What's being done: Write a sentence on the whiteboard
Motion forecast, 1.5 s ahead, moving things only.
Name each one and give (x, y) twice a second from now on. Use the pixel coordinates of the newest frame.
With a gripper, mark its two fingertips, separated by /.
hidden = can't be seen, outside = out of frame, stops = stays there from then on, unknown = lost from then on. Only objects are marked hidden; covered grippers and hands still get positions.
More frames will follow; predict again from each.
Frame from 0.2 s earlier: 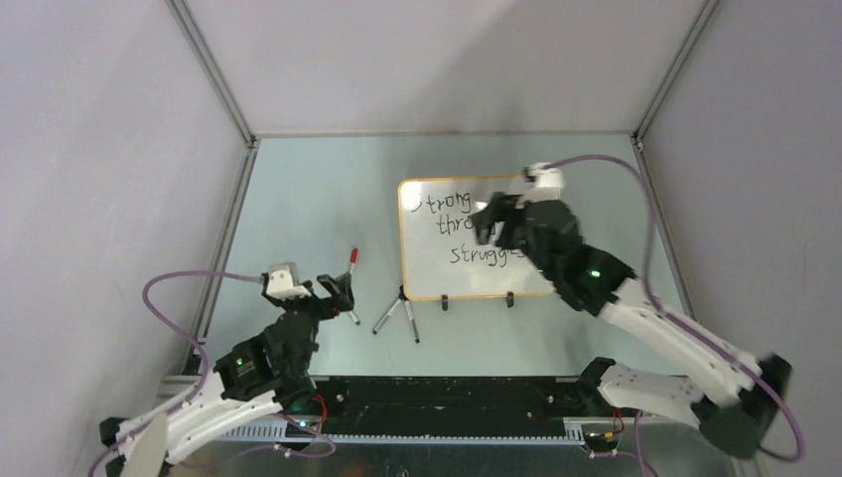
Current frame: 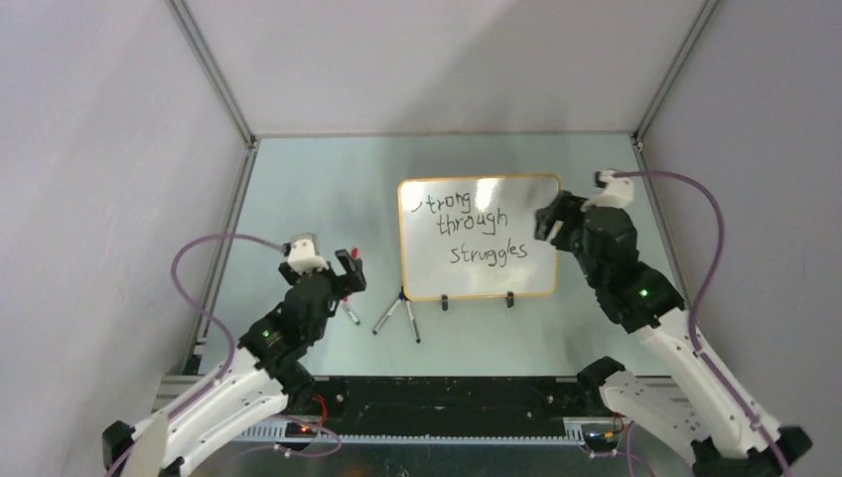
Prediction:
robot's left gripper: (321, 267)/(357, 259) (285, 245)/(320, 230) (274, 243)/(308, 234) (266, 235)/(303, 225)
robot's right gripper: (539, 211)/(570, 218) (582, 246)/(612, 258) (560, 238)/(589, 241) (556, 232)/(592, 236)

